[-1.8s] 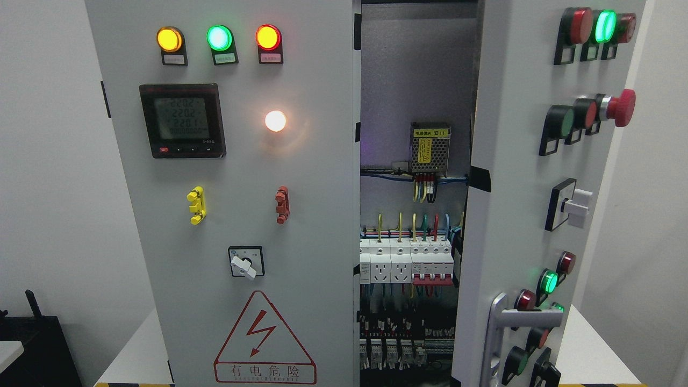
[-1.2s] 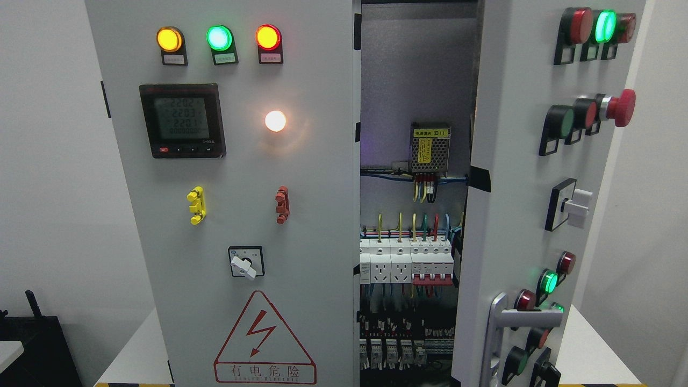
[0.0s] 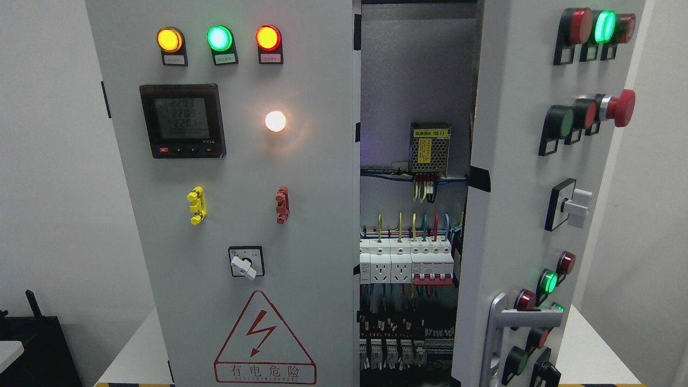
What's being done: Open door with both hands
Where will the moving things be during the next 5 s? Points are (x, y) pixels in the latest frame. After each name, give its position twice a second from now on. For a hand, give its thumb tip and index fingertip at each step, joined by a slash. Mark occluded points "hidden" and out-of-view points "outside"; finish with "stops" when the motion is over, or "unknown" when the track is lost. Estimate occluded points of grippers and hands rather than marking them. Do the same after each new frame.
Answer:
left robot hand: outside outside outside outside (0, 368)/(125, 359) (0, 350)/(127, 346) (0, 330)/(136, 334) (10, 305)/(151, 316) (26, 271)/(168, 289) (64, 211)/(208, 237) (122, 181)/(259, 209)

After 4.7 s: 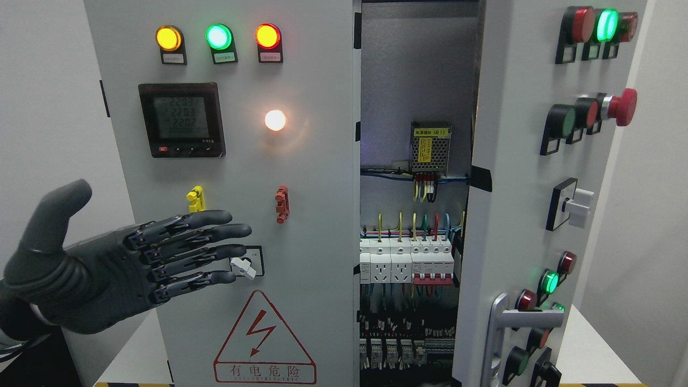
grey cabinet door with buttons and handle: (548, 196) (548, 196) (548, 196) (548, 196) (548, 196) (549, 196) (552, 196) (565, 196) (595, 197) (621, 200) (638, 205)
left robot hand: (86, 187)/(230, 216) (147, 177)/(279, 204) (195, 150)/(324, 188) (256, 141)/(365, 185) (303, 147)/(406, 192) (348, 152)/(445, 200) (391, 157)/(479, 207) (436, 161)/(518, 213) (483, 164)/(565, 217) (536, 171)/(618, 224) (604, 185)/(668, 240)

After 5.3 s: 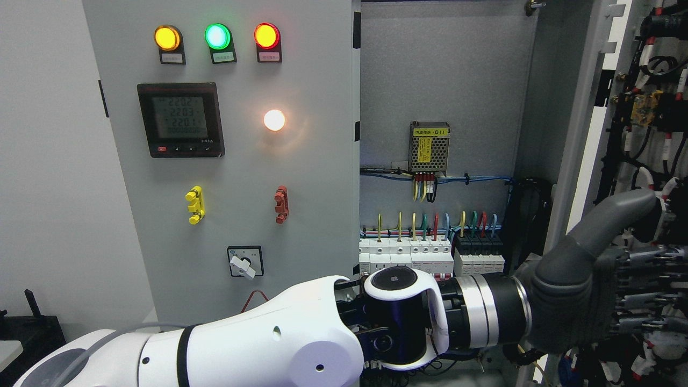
left robot hand: (654, 197)/(687, 254) (678, 210)/(687, 268) (687, 215)/(687, 275) (626, 212)/(649, 266) (523, 209)/(585, 251) (390, 244)/(467, 279) (264, 327)/(337, 358) outside outside outside outside

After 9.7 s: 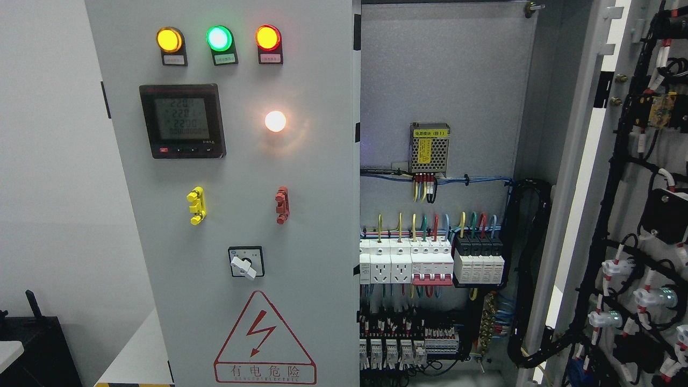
right robot hand: outside outside outside outside outside outside outside (434, 381)/(413, 367) (421, 369)/(400, 353) (411, 358)/(389, 341) (403, 348)/(382, 330)

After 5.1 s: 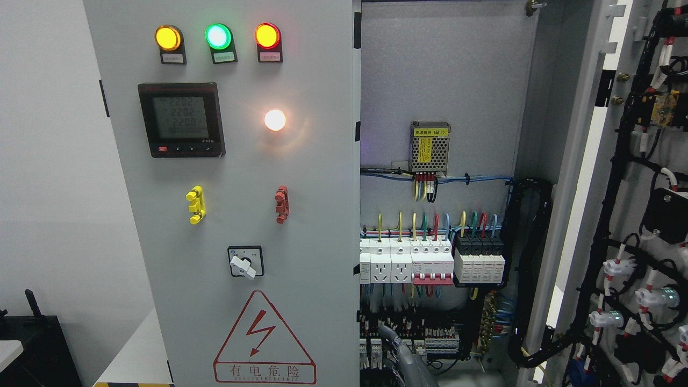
right robot hand: (402, 345)/(381, 328) (399, 333)/(378, 316) (397, 327)/(376, 311) (392, 320)/(372, 305) (388, 315)/(366, 300) (383, 312)/(360, 301) (382, 310)/(358, 298) (384, 306)/(356, 293) stops

